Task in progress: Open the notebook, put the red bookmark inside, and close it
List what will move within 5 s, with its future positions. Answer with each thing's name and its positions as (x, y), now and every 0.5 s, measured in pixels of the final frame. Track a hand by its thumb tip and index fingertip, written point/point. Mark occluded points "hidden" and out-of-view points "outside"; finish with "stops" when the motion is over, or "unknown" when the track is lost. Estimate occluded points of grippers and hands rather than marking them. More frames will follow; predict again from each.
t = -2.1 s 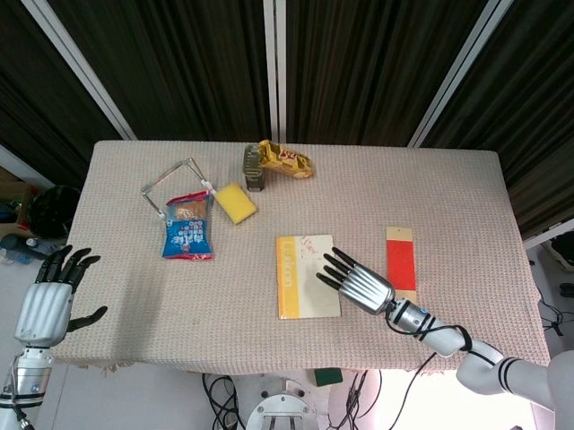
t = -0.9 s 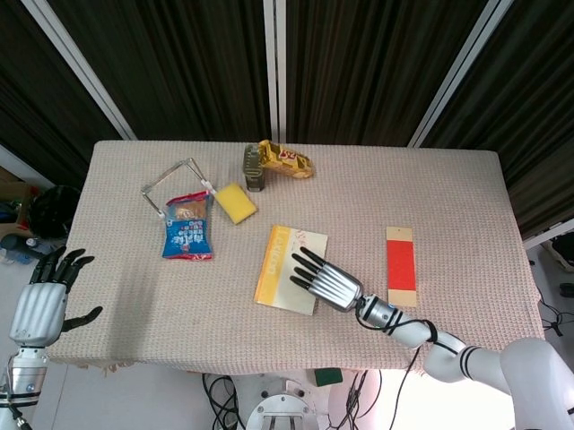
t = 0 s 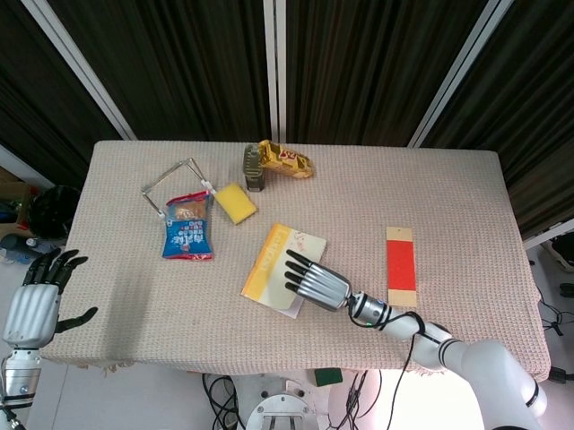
yellow and cream notebook: (283, 270) (323, 276) (330, 278) (313, 277) (293, 276) (301, 277) stops
right robot hand: (305, 288)/(285, 285) (332, 289)/(317, 288) (305, 293)/(290, 293) (257, 297)/(240, 294) (251, 291)/(219, 287) (312, 280)/(283, 266) (329, 284)/(303, 270) (333, 285)/(305, 268) (335, 287)/(307, 268) (340, 288)/(311, 269) (362, 282)/(333, 260)

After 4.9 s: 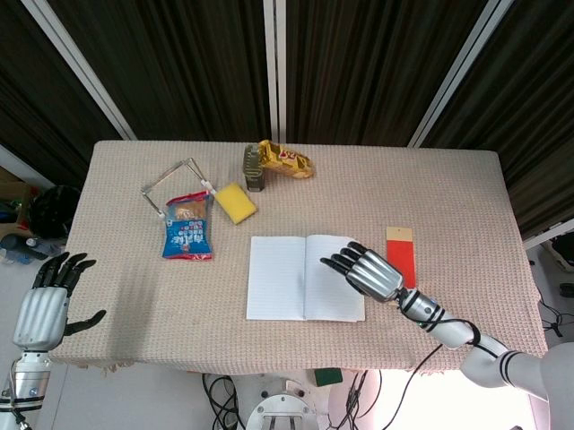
red bookmark with tan ends: (401, 266) (401, 266) (401, 266) (401, 266) (402, 265) (405, 262) (397, 254) (323, 268) (289, 274) stops
left robot hand: (106, 311)/(96, 261) (114, 308)/(106, 258) (110, 312)/(102, 261) (110, 312)/(102, 262) (109, 313)/(100, 263) (111, 313)/(102, 263) (111, 313)/(102, 263) (106, 316)/(96, 266) (103, 318)/(92, 268) (103, 318)/(91, 269) (100, 319)/(87, 270)
right robot hand: (350, 282)/(320, 260) (409, 280)/(386, 262) (397, 279)/(378, 266) (398, 278)/(380, 268) (400, 276)/(383, 266) (403, 273)/(387, 263) (397, 267)/(380, 256) (321, 279)/(306, 271) (288, 287)/(270, 276) (291, 291)/(269, 275) (292, 292)/(266, 274)

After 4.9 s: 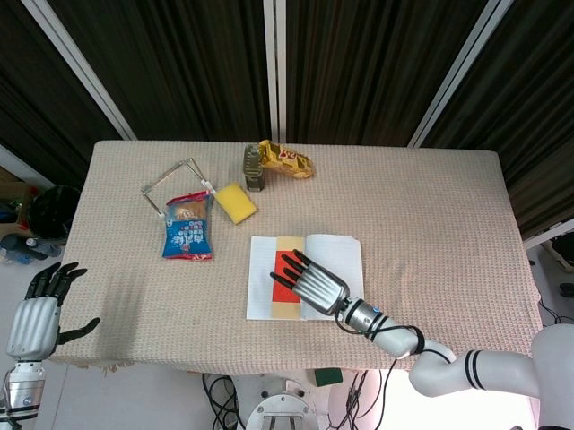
yellow and cream notebook: (305, 279) (305, 279) (305, 279) (306, 279) (306, 279) (306, 279) (305, 278) (295, 276) (279, 278) stops
left robot hand: (100, 319)/(87, 270) (100, 319)/(88, 269) (102, 318)/(91, 269) (106, 317)/(94, 268) (106, 315)/(95, 266) (111, 315)/(101, 266) (111, 316)/(100, 266) (108, 316)/(97, 266) stops
right robot hand: (295, 290)/(270, 273) (290, 297)/(262, 277) (298, 297)/(270, 277) (303, 297)/(275, 279) (325, 290)/(295, 259) (359, 294)/(339, 262) (365, 296)/(346, 261) (337, 300)/(313, 260) (297, 302)/(271, 267) (295, 304)/(267, 262) (315, 291)/(291, 248)

